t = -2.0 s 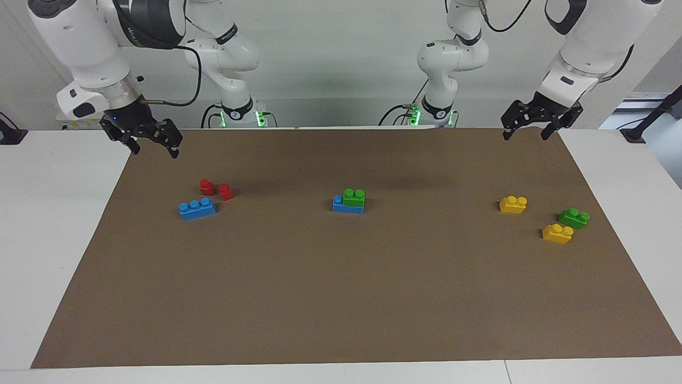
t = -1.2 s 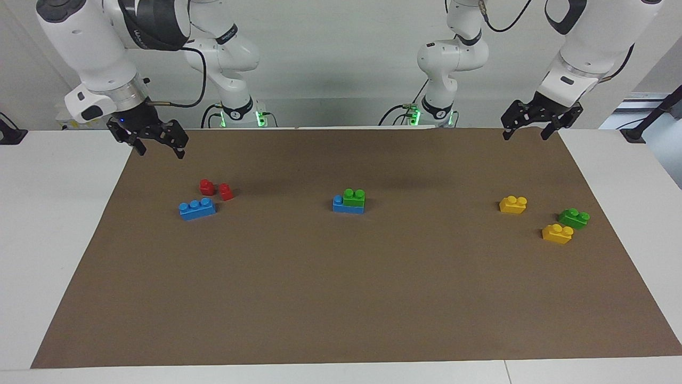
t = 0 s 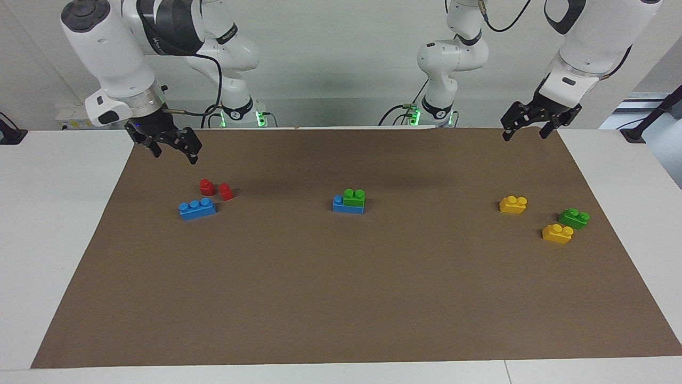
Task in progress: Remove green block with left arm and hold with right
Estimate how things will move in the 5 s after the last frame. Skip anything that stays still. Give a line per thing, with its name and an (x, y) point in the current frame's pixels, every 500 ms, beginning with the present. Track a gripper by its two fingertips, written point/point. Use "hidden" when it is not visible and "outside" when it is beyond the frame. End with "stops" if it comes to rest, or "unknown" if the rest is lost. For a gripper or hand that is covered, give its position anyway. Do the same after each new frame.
robot's left gripper: (507, 139)/(541, 135) (492, 144)/(519, 132) (467, 152)/(483, 134) (447, 155)/(452, 133) (421, 159)/(420, 136) (396, 178)/(391, 155) (381, 189)/(376, 166) (375, 194)/(369, 170) (374, 198)/(368, 175) (370, 201)/(364, 178) (359, 205)/(354, 182)
robot's right gripper: (163, 155)/(196, 162) (163, 155)/(196, 162) (163, 155)/(196, 162) (176, 155)/(208, 162) (202, 158)/(230, 167) (203, 158)/(231, 167) (228, 159)/(251, 173) (254, 166)/(274, 182) (276, 167)/(289, 186) (290, 173)/(296, 195) (299, 175)/(304, 197)

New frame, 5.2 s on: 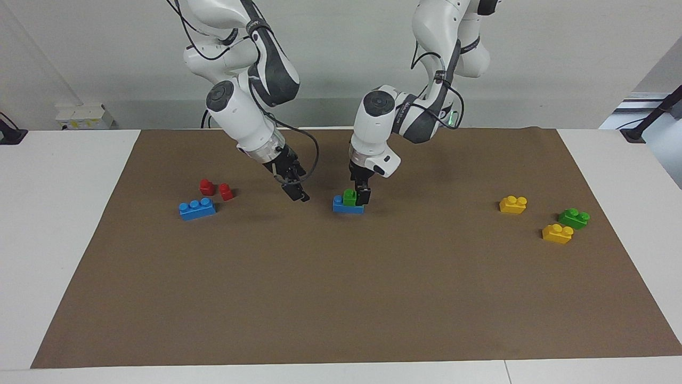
robot's left gripper: (359, 205)/(354, 182) (360, 207)/(355, 184) (360, 207)/(355, 184) (360, 208)/(355, 185) (360, 208)/(355, 185) (362, 210)/(355, 187) (362, 211)/(355, 188) (362, 211)/(355, 188) (362, 211)/(355, 189) (360, 208)/(358, 199) (361, 208)/(358, 199)
robot's right gripper: (303, 176)/(306, 199) (309, 180)/(310, 204) (318, 180)/(319, 205) (324, 185)/(325, 209) (332, 191)/(332, 214) (336, 192)/(337, 215) (340, 194)/(340, 216) (341, 203)/(341, 212) stops

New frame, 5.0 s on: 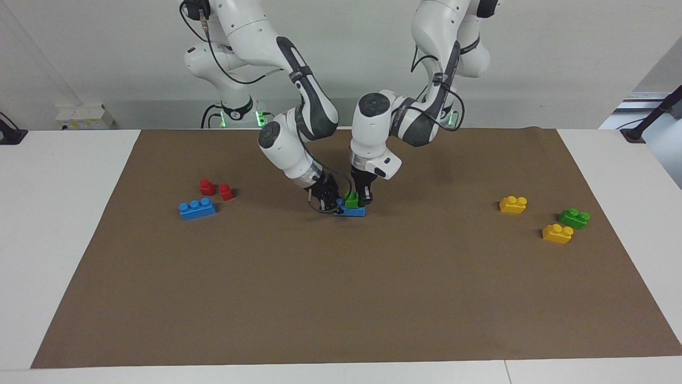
green block: (356, 199) (386, 199) (415, 198) (454, 201) (489, 203) (503, 211) (505, 222) (504, 231) (506, 233) stops
long blue block: (350, 208) (349, 208) (349, 208) (323, 211) (278, 216) (233, 223) (228, 228) (223, 230) stops
robot's left gripper: (361, 208)/(359, 199) (385, 202)/(382, 194) (425, 205)/(421, 196) (476, 212)/(473, 203) (501, 212)/(501, 203) (508, 219)/(510, 210) (513, 232)/(515, 224) (510, 242)/(512, 233) (514, 244)/(515, 236) (515, 248)/(518, 231) (522, 251)/(525, 228)
robot's right gripper: (342, 204)/(341, 213) (341, 204)/(340, 213) (341, 204)/(340, 213) (329, 210)/(328, 219) (254, 213)/(253, 223) (226, 221)/(225, 230) (217, 229)/(216, 238) (216, 226)/(214, 241) (202, 211)/(200, 236) (180, 188)/(184, 212) (154, 164)/(175, 179)

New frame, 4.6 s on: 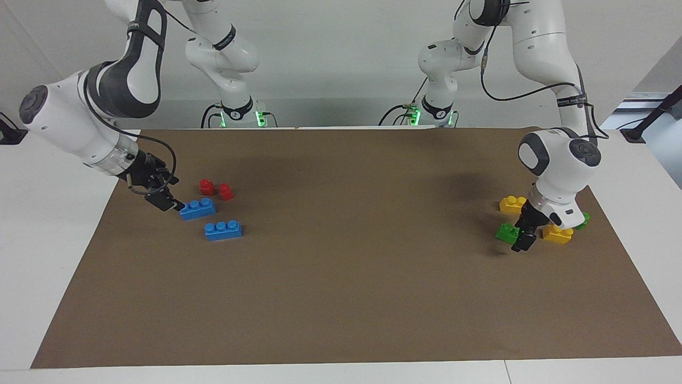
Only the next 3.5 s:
robot's left gripper: (516, 249)/(519, 230) (524, 250)/(526, 227) (521, 237)/(531, 215) (518, 214)/(540, 198) (514, 185)/(542, 173) (512, 147)/(544, 140) (508, 142)/(540, 137) (509, 142)/(543, 139)
robot's right gripper: (177, 184)/(182, 208) (153, 160)/(175, 174) (162, 148)/(197, 152) (151, 151)/(188, 152) (144, 151)/(181, 152) stops

